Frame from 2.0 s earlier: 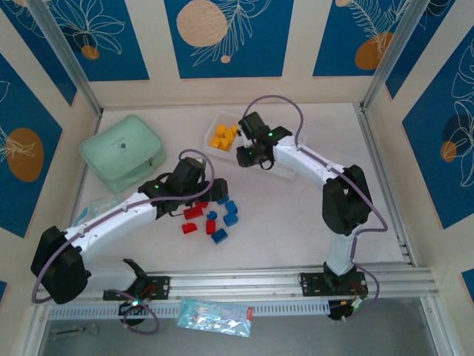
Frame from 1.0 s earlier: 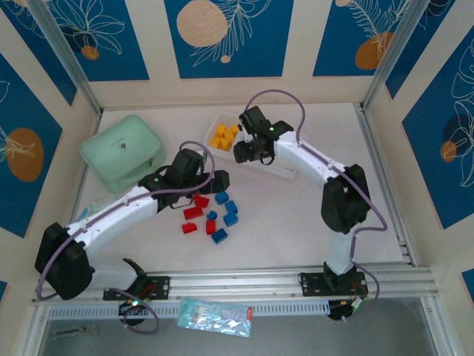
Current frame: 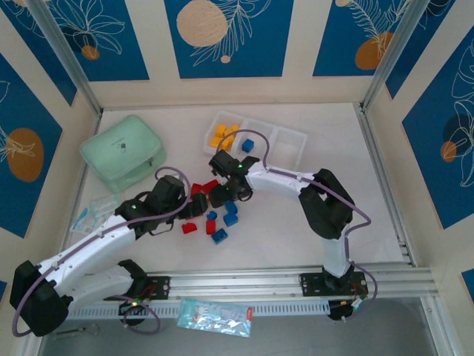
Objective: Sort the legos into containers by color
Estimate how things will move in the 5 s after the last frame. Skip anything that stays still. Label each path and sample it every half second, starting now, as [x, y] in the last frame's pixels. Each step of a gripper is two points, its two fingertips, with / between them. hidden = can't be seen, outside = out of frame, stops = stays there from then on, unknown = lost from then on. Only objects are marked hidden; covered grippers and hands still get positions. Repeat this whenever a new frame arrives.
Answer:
small blue lego brick: [231, 207] [231, 207] [231, 207] [231, 207] [231, 207] [231, 207] [231, 207] hidden [232, 208] [236, 192] hidden
robot's left gripper: [177, 208]/[202, 202] [174, 208]/[200, 202] [176, 207]/[201, 201] [190, 192]/[215, 187] [199, 180]/[224, 176] [197, 177]/[222, 174] [183, 194]/[208, 190] [177, 205]/[202, 199] [177, 205]/[202, 199] [178, 205]/[203, 199] [191, 186]/[216, 183]
robot's right gripper: [218, 202]/[235, 195] [218, 199]/[230, 193] [222, 190]/[231, 186] [241, 147]/[251, 145] [248, 138]/[261, 135] [240, 151]/[256, 146] [234, 200]/[251, 194] [225, 212]/[243, 206] [228, 207]/[238, 204] [233, 196]/[241, 193] [244, 145]/[253, 144]

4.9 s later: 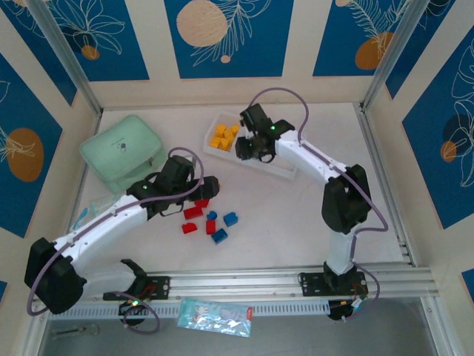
small blue lego brick: [230, 219] [230, 219] [230, 219] [230, 219] [230, 219] [230, 219] hidden hidden hidden [251, 138] hidden
robot's left gripper: [189, 189]/[214, 185] [200, 177]/[224, 173] [201, 177]/[225, 173] [190, 187]/[214, 183] [177, 204]/[202, 198] [174, 208]/[198, 201] [174, 208]/[198, 201] [176, 206]/[201, 199] [192, 187]/[216, 182] [203, 177]/[226, 172] [200, 174]/[223, 169]
robot's right gripper: [242, 152]/[251, 151] [254, 134]/[263, 134] [250, 141]/[265, 138] [240, 168]/[258, 165] [229, 216]/[250, 208] [224, 225]/[243, 216] [226, 221]/[238, 216] [231, 202]/[241, 198] [246, 148]/[256, 147] [247, 136]/[259, 134] [242, 150]/[258, 146]

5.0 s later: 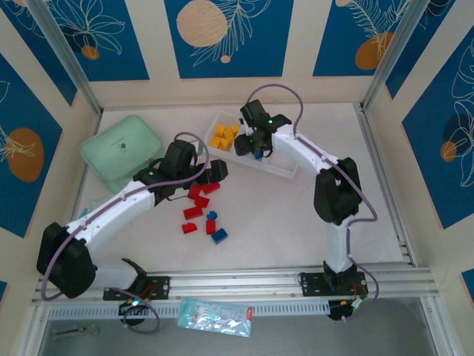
small rounded blue lego: [212, 215] [212, 215] hidden hidden hidden hidden hidden [249, 154] hidden [252, 155] [252, 155]
robot's left gripper: [200, 174]/[223, 169] [185, 191]/[209, 187] [171, 204]/[196, 197] [167, 205]/[192, 199] [166, 205]/[191, 199] [169, 205]/[194, 198] [182, 194]/[206, 187] [195, 181]/[218, 175] [197, 179]/[220, 173] [183, 193]/[207, 188] [169, 209]/[193, 202]
robot's right gripper: [242, 150]/[258, 145] [230, 197]/[246, 190] [210, 218]/[227, 209] [207, 216]/[222, 209] [213, 213]/[222, 209] [218, 196]/[226, 193] [242, 158]/[250, 157] [247, 140]/[256, 139] [243, 145]/[257, 142] [233, 186]/[249, 180] [219, 230]/[236, 220]

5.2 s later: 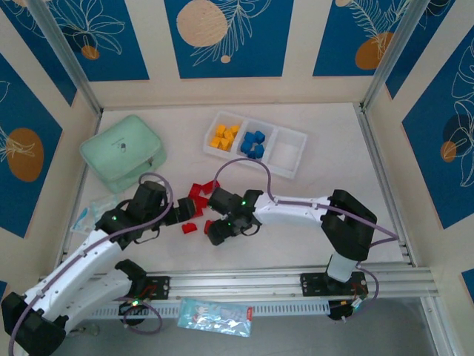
robot's left gripper: [166, 214]/[190, 207] [163, 215]/[188, 207] [163, 215]/[188, 207] [165, 212]/[190, 204] [176, 203]/[199, 196] [187, 192]/[211, 185] [190, 185]/[213, 179] [184, 187]/[208, 182] [171, 206]/[196, 200] [164, 214]/[189, 206] [159, 215]/[183, 206]
robot's right gripper: [217, 237]/[235, 227] [216, 241]/[233, 231] [220, 237]/[231, 231] [226, 215]/[237, 211] [246, 166]/[257, 164] [246, 141]/[256, 139] [245, 141]/[261, 138] [239, 165]/[258, 160] [226, 215]/[244, 205] [207, 229]/[227, 221] [204, 227]/[225, 221]

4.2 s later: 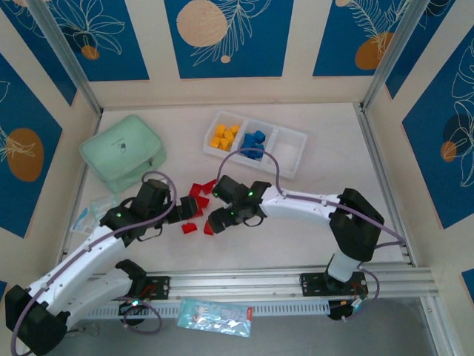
small red lego brick: [210, 228] [212, 227] [214, 227] [216, 227] hidden hidden hidden hidden [281, 151] stops
robot's left gripper: [168, 212]/[192, 205] [161, 215]/[186, 206] [158, 215]/[183, 206] [159, 216]/[184, 207] [160, 216]/[185, 207] [176, 212]/[200, 204] [203, 196]/[226, 191] [211, 184]/[234, 180] [202, 183]/[225, 180] [182, 201]/[206, 195] [169, 206]/[194, 199]
robot's right gripper: [218, 224]/[237, 214] [203, 227]/[224, 220] [206, 227]/[226, 221] [215, 226]/[227, 222] [218, 222]/[226, 219] [248, 184]/[256, 184] [279, 153]/[287, 153] [281, 143]/[293, 144] [263, 155]/[278, 154] [228, 189]/[245, 184] [206, 189]/[226, 183]

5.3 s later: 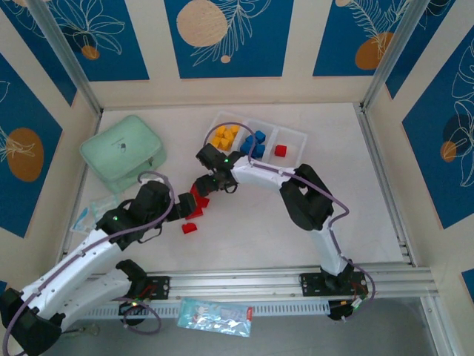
robot's left gripper: [164, 207]/[190, 200] [163, 208]/[188, 200] [163, 208]/[188, 200] [167, 208]/[192, 200] [183, 198]/[208, 193] [198, 190]/[222, 186] [199, 189]/[223, 185] [190, 187]/[215, 183] [168, 203]/[193, 197] [159, 210]/[185, 203] [158, 210]/[184, 203]
robot's right gripper: [205, 190]/[225, 181] [206, 190]/[225, 182] [211, 187]/[224, 181] [223, 175]/[237, 170] [266, 161]/[282, 161] [281, 149]/[296, 150] [279, 147]/[298, 148] [256, 156]/[277, 155] [212, 186]/[233, 180] [190, 190]/[208, 185] [191, 193]/[205, 189]

